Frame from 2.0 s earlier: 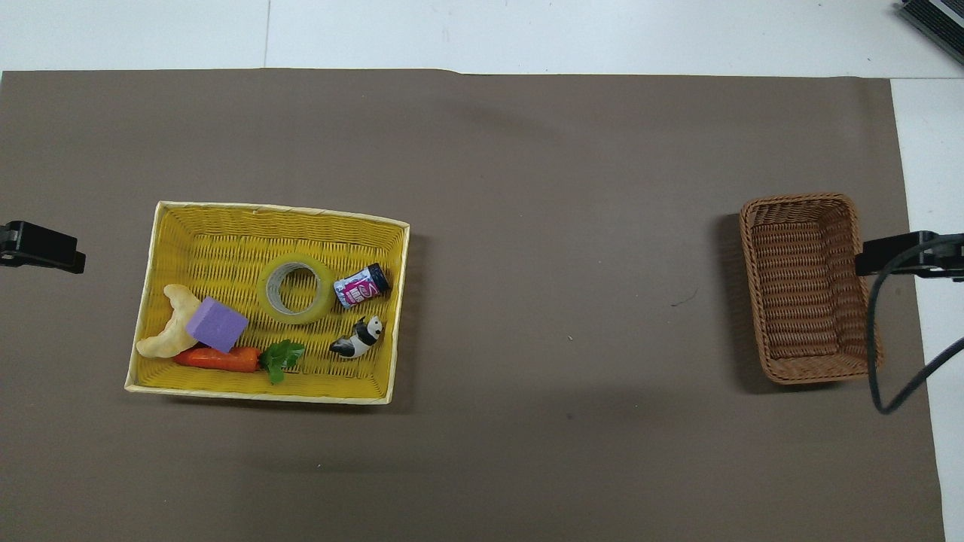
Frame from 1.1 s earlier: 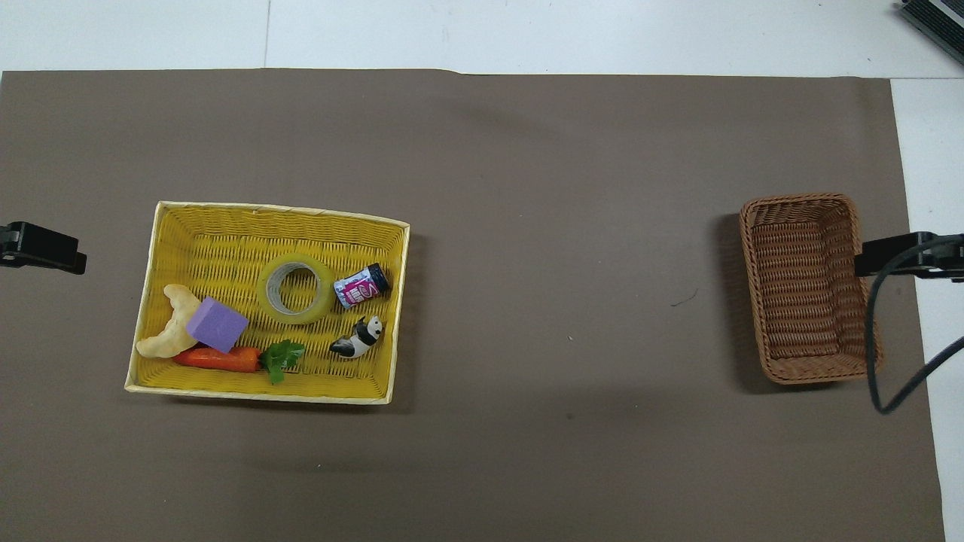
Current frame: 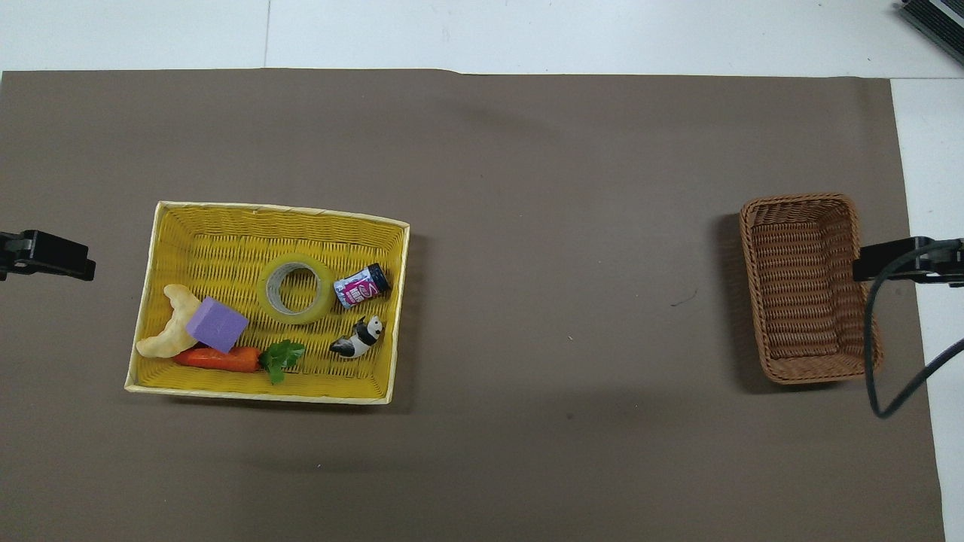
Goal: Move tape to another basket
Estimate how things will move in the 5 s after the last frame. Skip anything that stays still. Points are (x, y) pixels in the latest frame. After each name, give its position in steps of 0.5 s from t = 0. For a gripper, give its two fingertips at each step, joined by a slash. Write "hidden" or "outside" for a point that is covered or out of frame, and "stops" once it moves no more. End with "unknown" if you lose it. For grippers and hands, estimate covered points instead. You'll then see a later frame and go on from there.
yellow tape roll: (297, 289) (297, 289) (297, 289) (297, 289) (297, 289) (297, 289) (291, 285) (269, 270) (261, 252) (348, 253) (453, 237)
robot's left gripper: (83, 270)/(0, 270) (98, 263)/(17, 262) (159, 255)/(87, 251) (226, 265)/(166, 251) (273, 284)/(222, 268) (285, 290)/(238, 278) (274, 287)/(261, 285) (242, 267)/(228, 265) (232, 250)/(217, 248) (325, 251)/(310, 250) (430, 232)/(415, 231)

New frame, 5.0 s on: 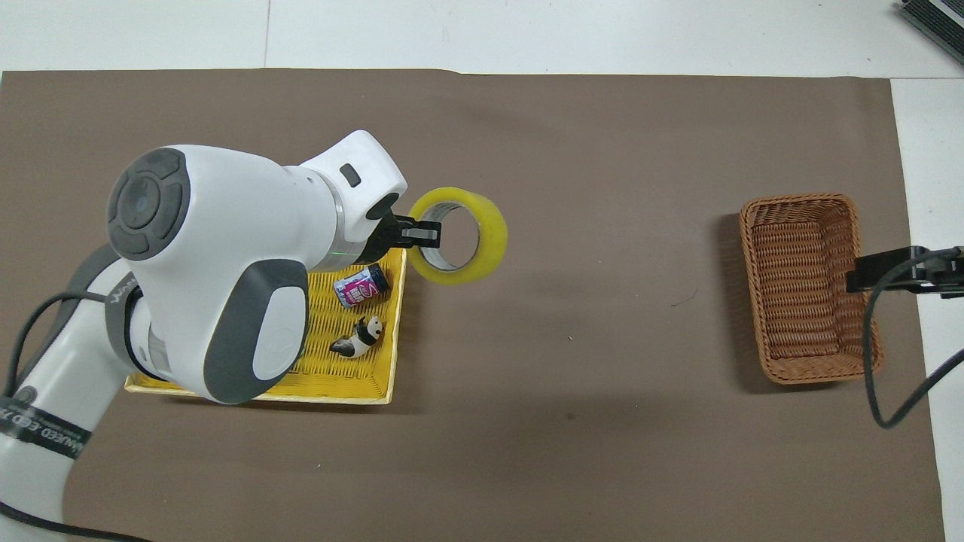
yellow tape roll: (456, 236) (539, 230) (560, 236) (563, 238) (564, 242) (569, 247) (584, 243) (596, 238) (603, 205) (650, 196) (717, 222)
robot's left gripper: (434, 232)/(419, 231) (513, 228)/(499, 229) (536, 234)/(521, 234) (536, 235)/(521, 236) (537, 240)/(522, 240) (542, 243)/(527, 244) (559, 239)/(544, 239) (570, 224)/(540, 226) (542, 228)/(478, 242) (417, 227)/(355, 238) (273, 229)/(203, 227)
robot's right gripper: (942, 288)/(854, 282) (935, 284)/(846, 280) (859, 274)/(777, 276) (720, 241)/(660, 234) (661, 227)/(613, 197) (625, 233)/(574, 206) (616, 229)/(577, 210) (623, 225)/(593, 212) (615, 216)/(611, 214) (662, 204)/(661, 204) (718, 228)/(716, 228)

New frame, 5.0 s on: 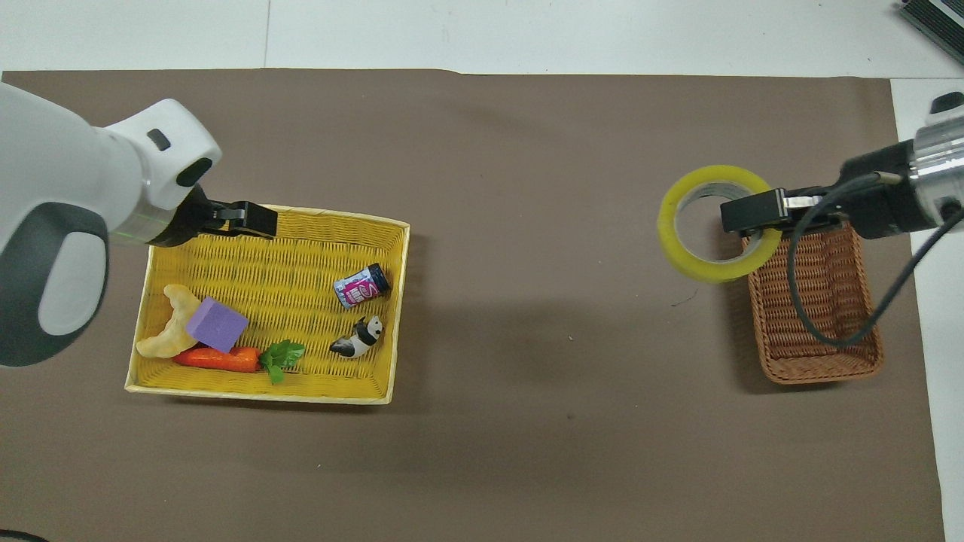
yellow tape roll: (720, 223) (850, 266) (848, 249) (799, 266) (800, 277) stops
robot's left gripper: (268, 229)/(198, 227) (201, 237)/(130, 238) (185, 238)/(114, 241) (137, 237)/(63, 245) (133, 251)/(56, 258) (118, 259)/(38, 267) (110, 258)/(30, 268) stops
robot's right gripper: (721, 230)/(720, 230) (847, 269)/(846, 269) (847, 253)/(846, 253) (812, 266)/(811, 266) (812, 276)/(810, 276) (829, 264)/(801, 268) (839, 189)/(786, 194) (831, 183)/(774, 182) (798, 203)/(738, 193) (868, 217)/(798, 199) outside/(882, 203)

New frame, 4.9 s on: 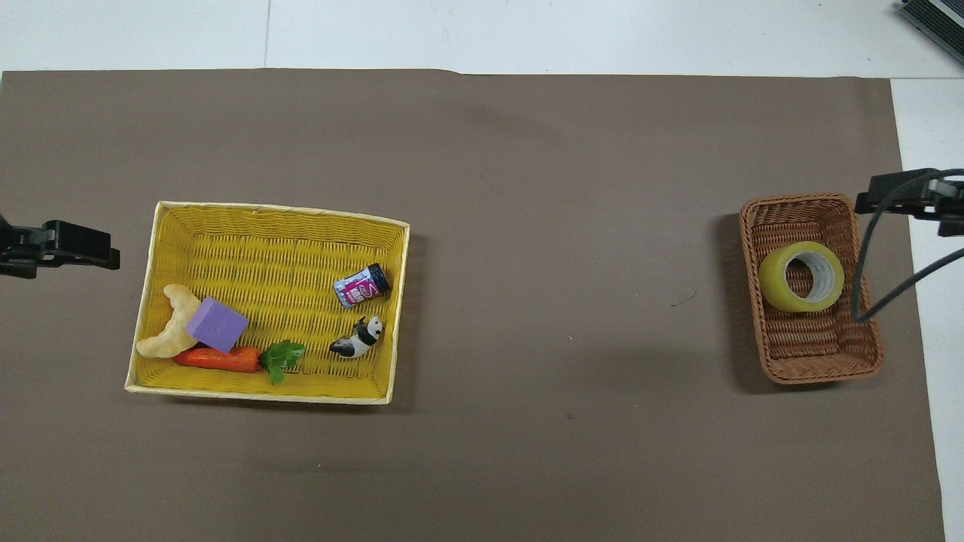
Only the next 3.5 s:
robot's right gripper: (942, 225)/(864, 204) outside/(883, 230) outside/(885, 284) (909, 317)/(822, 298) outside/(877, 246) outside/(925, 248) outside/(912, 272) outside/(878, 285)

